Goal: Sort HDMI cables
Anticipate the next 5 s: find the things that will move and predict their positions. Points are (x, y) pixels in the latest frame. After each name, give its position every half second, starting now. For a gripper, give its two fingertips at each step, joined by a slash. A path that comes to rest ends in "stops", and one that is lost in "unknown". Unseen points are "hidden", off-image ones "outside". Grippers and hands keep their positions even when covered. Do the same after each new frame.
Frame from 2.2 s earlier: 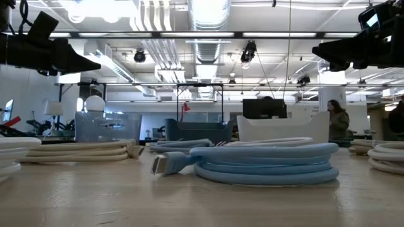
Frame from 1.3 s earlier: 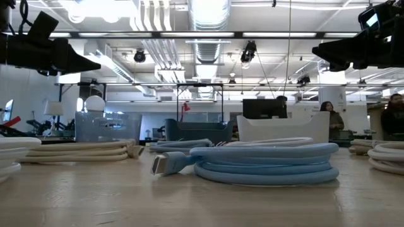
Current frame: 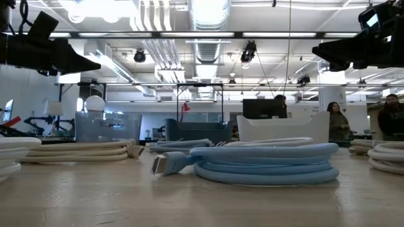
robot's left gripper: (94, 70)/(97, 71) (94, 70)/(97, 71) (94, 70)/(97, 71) (94, 70)/(97, 71) (93, 70)/(97, 71) (94, 68)/(97, 73) (96, 71)/(99, 65) (96, 68)/(100, 65) (104, 29)/(103, 22) (130, 24)/(131, 17) (162, 41)/(164, 39)
robot's right gripper: (318, 48)/(312, 51) (318, 48)/(312, 51) (318, 48)/(312, 51) (318, 48)/(312, 51) (318, 48)/(312, 51) (318, 48)/(312, 51) (318, 48)/(313, 51) (318, 35)/(313, 40) (315, 7)/(308, 16) (266, 38)/(262, 48) (241, 93)/(240, 99)

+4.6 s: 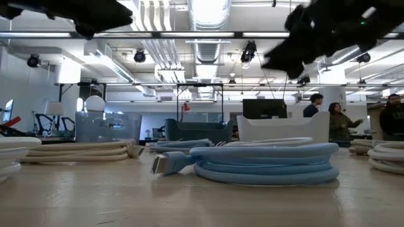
light blue coiled HDMI cable: (182, 146) (182, 146) (182, 146) (187, 145) (201, 141) (201, 133) (201, 125) (201, 123) (199, 130) (198, 134) (198, 134)
robot's left gripper: (136, 28)/(137, 21) (166, 39)/(169, 38) (143, 48)/(146, 45) (135, 63)/(138, 61) (135, 63)/(138, 60) (138, 57)/(142, 53) stops
robot's right gripper: (263, 60)/(260, 70) (227, 94)/(228, 99) (185, 131)/(187, 131) (184, 154)/(185, 152) (192, 130)/(193, 129) (198, 78)/(199, 77) (185, 109)/(187, 109) (183, 109)/(188, 108) (181, 103)/(189, 101) (221, 85)/(225, 87) (244, 117)/(242, 123)

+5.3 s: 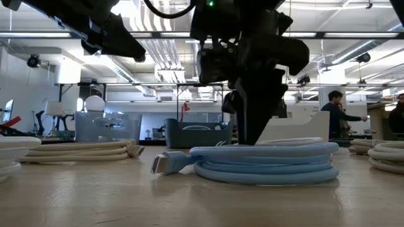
light blue coiled HDMI cable: (254, 164) (256, 161) (258, 158) (225, 100) (203, 64) (202, 99) (200, 115) (199, 124) (199, 131) stops
robot's left gripper: (140, 54)/(144, 51) (140, 54)/(144, 50) (140, 54)/(144, 50) (140, 54)/(144, 50) (140, 55)/(144, 52) (139, 56)/(143, 53) (139, 56)/(143, 53) (139, 56)/(143, 53) (139, 57)/(143, 54) (140, 50)/(145, 48) (142, 43)/(148, 41)
robot's right gripper: (248, 142)/(242, 147) (256, 155)/(248, 158) (245, 159)/(243, 160) (213, 103)/(212, 104) (213, 54)/(214, 53) (211, 88)/(212, 87) (207, 108)/(208, 106) (205, 111)/(208, 108) (205, 101)/(210, 97) (241, 78)/(246, 78) (308, 65)/(314, 68)

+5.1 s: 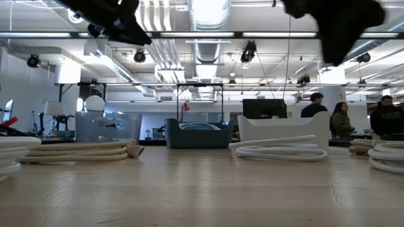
light blue coiled HDMI cable: hidden hidden hidden hidden hidden hidden (401, 64) (396, 108) (393, 137) stops
off-white coiled HDMI cable: (393, 158) (393, 158) (393, 158) (392, 154) (389, 150) (372, 158) (367, 161) stops
robot's left gripper: (142, 43)/(149, 42) (141, 47)/(149, 47) (145, 48)/(152, 47) (145, 48)/(152, 47) (146, 47)/(153, 46) (146, 47)/(153, 46) (147, 49)/(154, 48) (154, 55)/(160, 54) (154, 56)/(160, 55) (156, 52)/(162, 50) (156, 50)/(162, 49)
robot's right gripper: (329, 64)/(337, 66) outside outside outside outside outside outside outside (395, 85)/(395, 85) outside outside

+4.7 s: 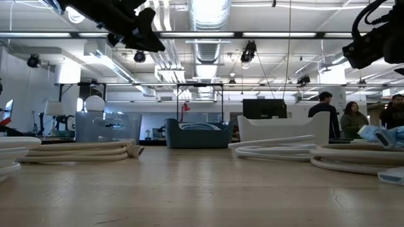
light blue coiled HDMI cable: (393, 137) (393, 135) (391, 118) (385, 115) (334, 73) (264, 69) (217, 72) (202, 93) (196, 109) (194, 118) (193, 123)
off-white coiled HDMI cable: (367, 161) (365, 157) (365, 128) (355, 158) (269, 159) (238, 158) (225, 158) stops
white coiled HDMI cable: (280, 149) (280, 149) (280, 149) (271, 148) (238, 148) (227, 148) (222, 148) stops
robot's left gripper: (156, 50)/(162, 49) (156, 50)/(162, 49) (156, 50)/(162, 49) (156, 50)/(162, 49) (156, 52)/(162, 51) (157, 52)/(163, 51) (157, 53)/(163, 51) (156, 56)/(161, 54) (154, 58)/(160, 57) (152, 62)/(158, 61) (152, 63)/(157, 61)
robot's right gripper: outside outside outside outside (321, 74)/(321, 74) (266, 58)/(266, 58) (232, 70)/(232, 70) (219, 93)/(219, 93) (211, 109)/(213, 109) (216, 110)/(223, 109) (212, 109)/(218, 107)

